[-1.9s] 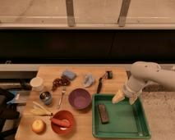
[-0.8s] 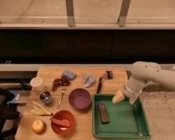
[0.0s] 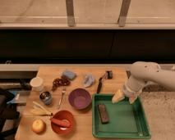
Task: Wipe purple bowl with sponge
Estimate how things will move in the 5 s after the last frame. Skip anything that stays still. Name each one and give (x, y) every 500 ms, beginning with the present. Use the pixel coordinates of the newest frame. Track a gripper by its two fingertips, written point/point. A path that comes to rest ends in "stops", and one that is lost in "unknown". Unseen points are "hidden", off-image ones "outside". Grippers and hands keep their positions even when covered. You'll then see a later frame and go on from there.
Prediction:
robot's right gripper: (115, 101)/(132, 102) (112, 95)/(128, 94) (99, 86)/(114, 82) (86, 82)/(100, 75) (86, 82)/(100, 75) (77, 79)/(89, 70) (68, 76)/(77, 67) (68, 76)/(77, 66) (70, 78)/(79, 69) (71, 78)/(80, 68) (72, 76)/(80, 67)

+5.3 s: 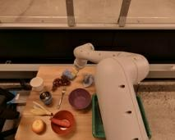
robot's right gripper: (74, 75)/(83, 66) (75, 75)/(83, 66) (73, 76)/(81, 68) (72, 77)/(80, 69) (70, 78)/(78, 70) (70, 78)/(75, 72) (73, 75)/(73, 75) stops

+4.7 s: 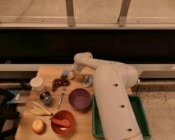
blue sponge: (68, 74) (68, 74) (68, 74) (67, 73) (65, 73) (65, 73) (70, 69) (71, 71) (80, 79) (79, 82) (79, 85)
robot's right gripper: (73, 75)/(73, 75) (73, 75)/(73, 75) (73, 75)/(73, 75) (72, 75)/(73, 75) (68, 74)/(69, 73) (70, 74)/(71, 73) (74, 69)/(75, 68) (76, 72)/(76, 71) (85, 81)/(86, 80) (87, 86)/(88, 85) (84, 86)/(85, 86)

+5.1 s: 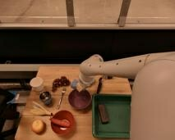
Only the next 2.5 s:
blue sponge: (78, 85) (84, 92) (90, 98) (89, 97) (83, 95) (76, 93)
robot's right gripper: (84, 87)/(84, 86) (90, 94)/(90, 93) (95, 102)/(96, 101) (94, 101)/(95, 100) (88, 96)/(89, 95) (79, 92)/(80, 91)

